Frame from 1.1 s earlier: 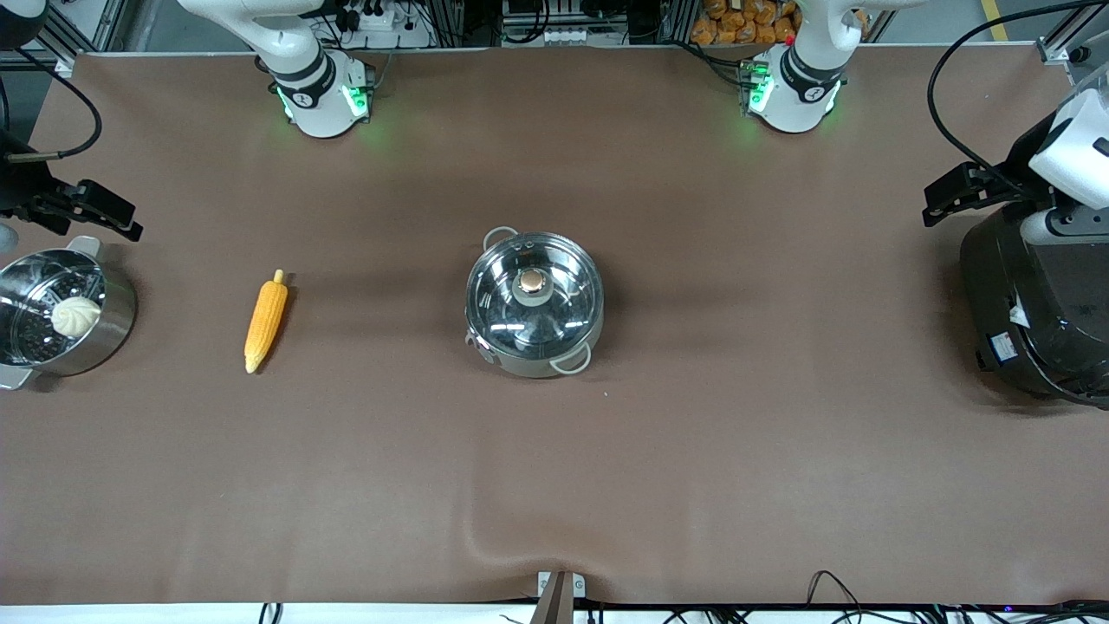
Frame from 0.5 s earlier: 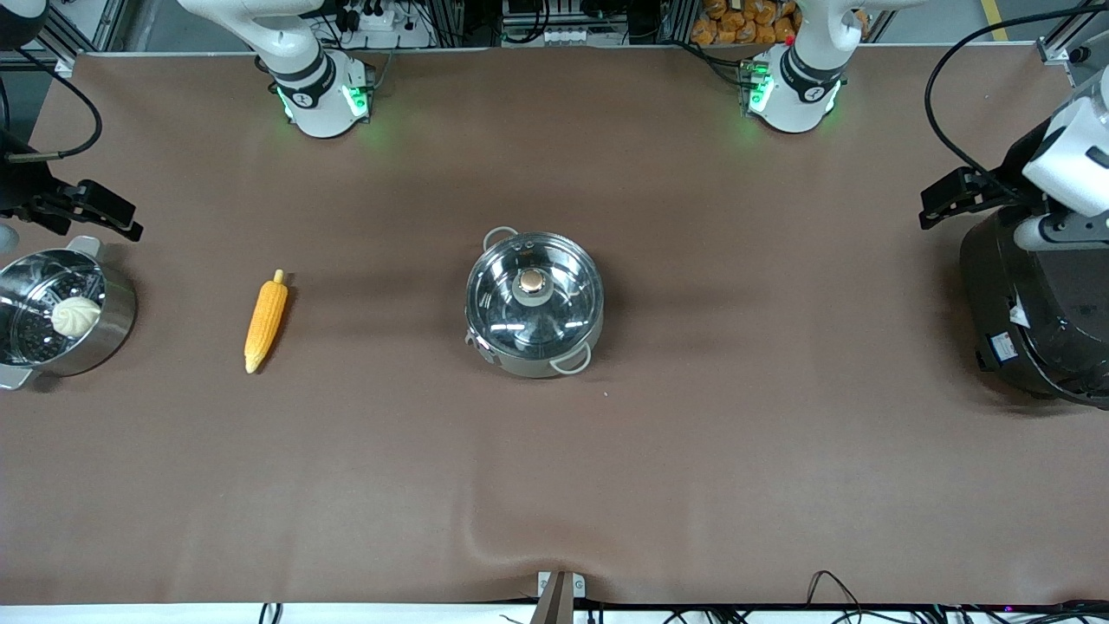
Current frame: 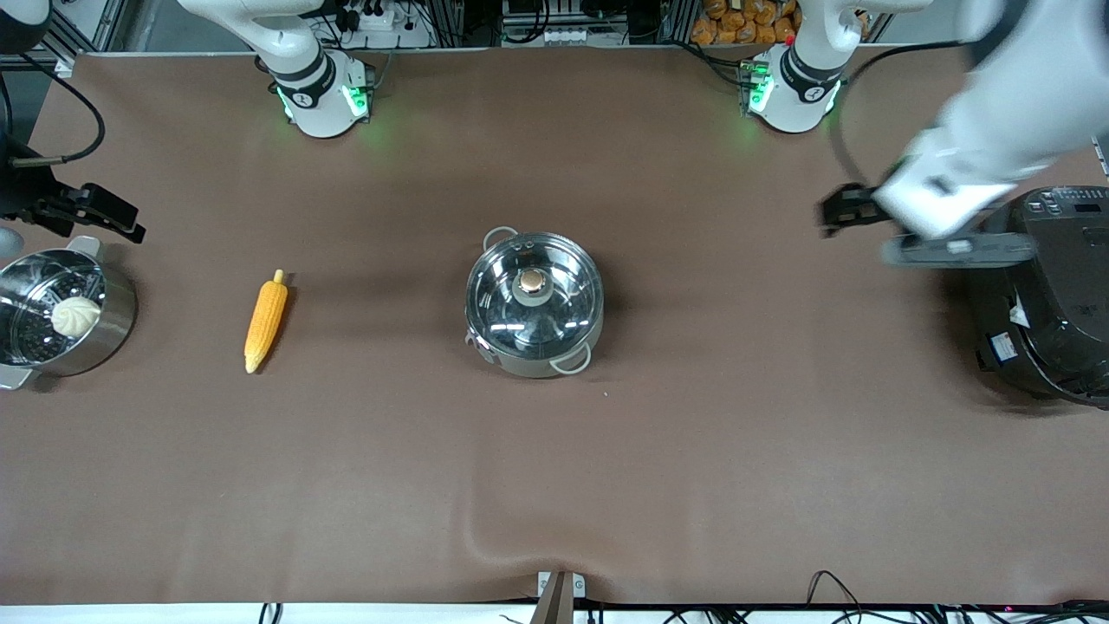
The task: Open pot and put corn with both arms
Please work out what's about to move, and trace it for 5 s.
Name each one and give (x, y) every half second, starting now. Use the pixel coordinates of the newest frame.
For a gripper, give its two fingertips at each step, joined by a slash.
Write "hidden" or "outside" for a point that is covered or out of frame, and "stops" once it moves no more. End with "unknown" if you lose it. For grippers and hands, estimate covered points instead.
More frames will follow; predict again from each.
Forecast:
yellow corn cob: (265, 321) (265, 321) (265, 321) (265, 321) (265, 321) (266, 321) (267, 321) (269, 321) (270, 322) (267, 322) (358, 303)
glass pot lid with knob: (534, 295) (534, 295) (534, 295) (534, 295) (534, 295) (534, 295) (534, 295) (534, 295) (616, 299) (755, 328) (816, 348)
robot's left gripper: (828, 233)/(898, 233) (621, 277)/(680, 264) (548, 301)/(597, 278) (524, 300)/(566, 279) (516, 300)/(555, 281) (516, 299)/(553, 281) (519, 293)/(543, 282) (520, 293)/(544, 281) (599, 290)/(628, 276) (749, 329)/(779, 316) (811, 346)/(837, 337)
robot's right gripper: (74, 232)/(140, 237) (124, 284)/(182, 291) (148, 300)/(201, 308) (182, 305)/(230, 313) (213, 313)/(257, 321) (234, 322)/(277, 329) (242, 323)/(283, 330) (253, 324)/(287, 328) (263, 325)/(280, 327) (261, 327)/(279, 329) (354, 306)/(374, 311)

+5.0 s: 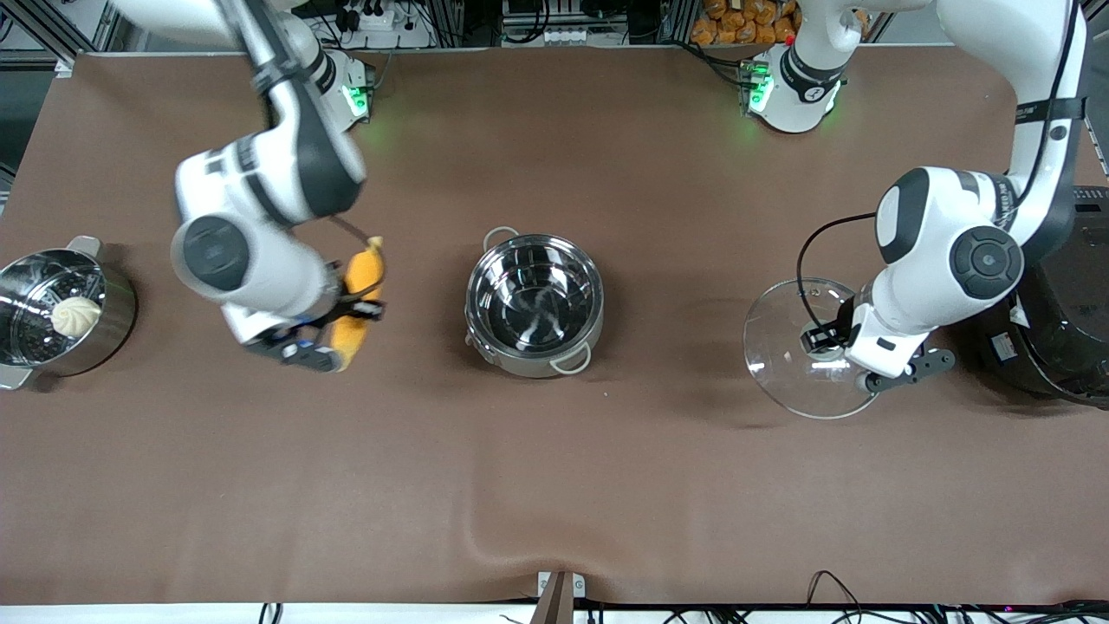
yellow corn cob: (357, 303) (449, 291) (489, 292) (512, 297) (536, 303) stops
robot's left gripper: (810, 346)/(836, 337) (811, 337)/(834, 328) (815, 339)/(838, 331) (837, 342)/(886, 327) (887, 308)/(945, 295) (920, 277)/(984, 266) (930, 258)/(996, 247) (931, 232)/(999, 222) (932, 221)/(999, 211) (952, 217)/(1023, 209) (958, 230)/(1031, 224)
robot's right gripper: (352, 306)/(372, 312) (439, 288)/(459, 297) (501, 297)/(517, 307) (510, 302)/(528, 315) (505, 290)/(540, 323) (408, 296)/(451, 329) (214, 260)/(272, 278) (80, 261)/(143, 269) (12, 244)/(81, 248) (31, 249)/(99, 251) (23, 249)/(94, 252)

